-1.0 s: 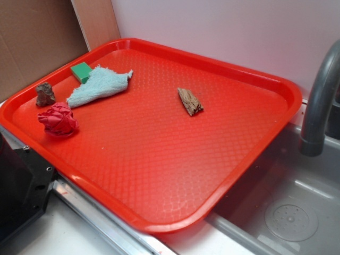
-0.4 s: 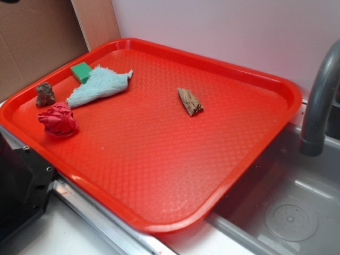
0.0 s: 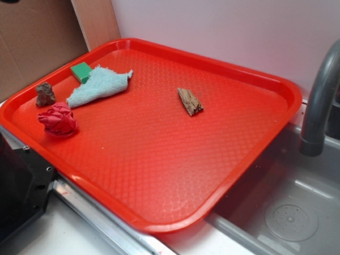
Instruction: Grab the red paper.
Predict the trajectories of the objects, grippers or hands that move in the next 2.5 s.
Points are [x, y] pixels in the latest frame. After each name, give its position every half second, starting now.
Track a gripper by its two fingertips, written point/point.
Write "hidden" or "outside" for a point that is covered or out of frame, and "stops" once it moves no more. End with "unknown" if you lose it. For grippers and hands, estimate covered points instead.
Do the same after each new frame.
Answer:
crumpled red paper: [58, 120] [58, 120] [52, 126] [45, 132] [51, 108] [72, 48]
robot's right gripper: outside/[19, 0] [18, 25]/[42, 37] [51, 85]/[70, 100] [47, 125]/[62, 143] [48, 115]/[63, 130] [78, 39]/[95, 48]

